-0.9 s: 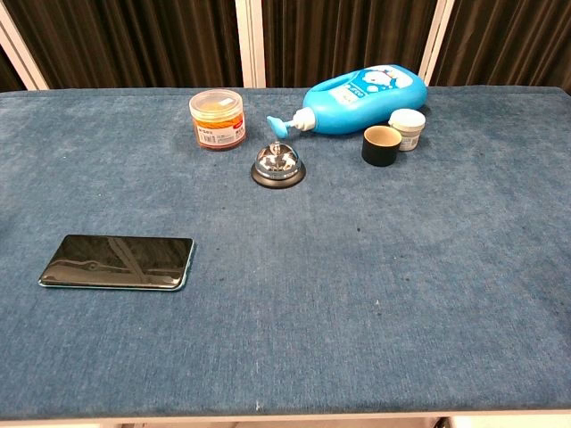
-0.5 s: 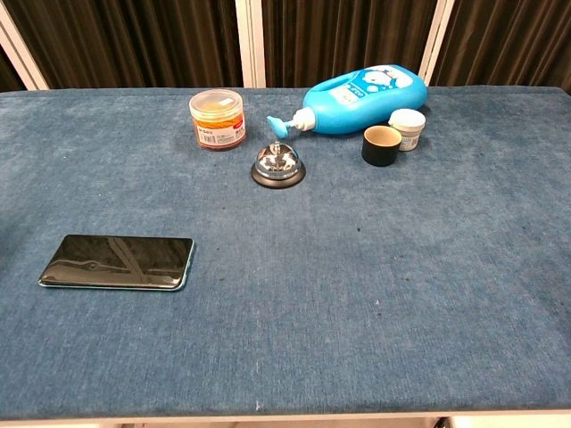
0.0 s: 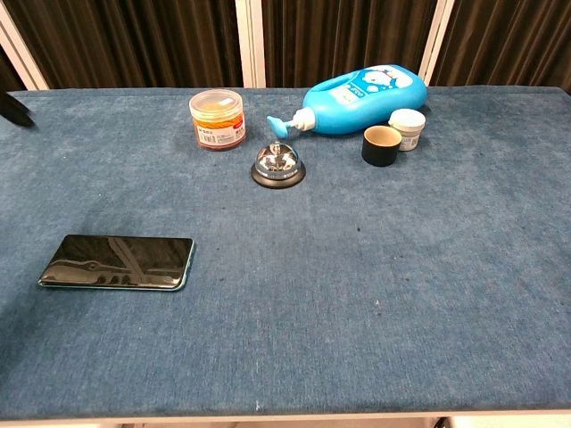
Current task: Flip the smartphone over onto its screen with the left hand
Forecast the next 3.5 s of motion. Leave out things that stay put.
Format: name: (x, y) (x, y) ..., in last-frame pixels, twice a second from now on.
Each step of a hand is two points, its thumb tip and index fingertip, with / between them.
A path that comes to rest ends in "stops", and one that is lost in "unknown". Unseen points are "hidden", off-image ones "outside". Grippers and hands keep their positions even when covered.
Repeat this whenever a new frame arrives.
light blue smartphone: (120, 262) (120, 262) (120, 262) (120, 257) (111, 247) (115, 242) (127, 224) (150, 218)
left robot hand: (0, 218)/(34, 125) (86, 279)/(124, 213) (99, 294)/(133, 234) (112, 287)/(139, 237) (103, 257)/(124, 241) (106, 243)/(135, 232) (117, 222)/(154, 198) (115, 193)/(150, 163)

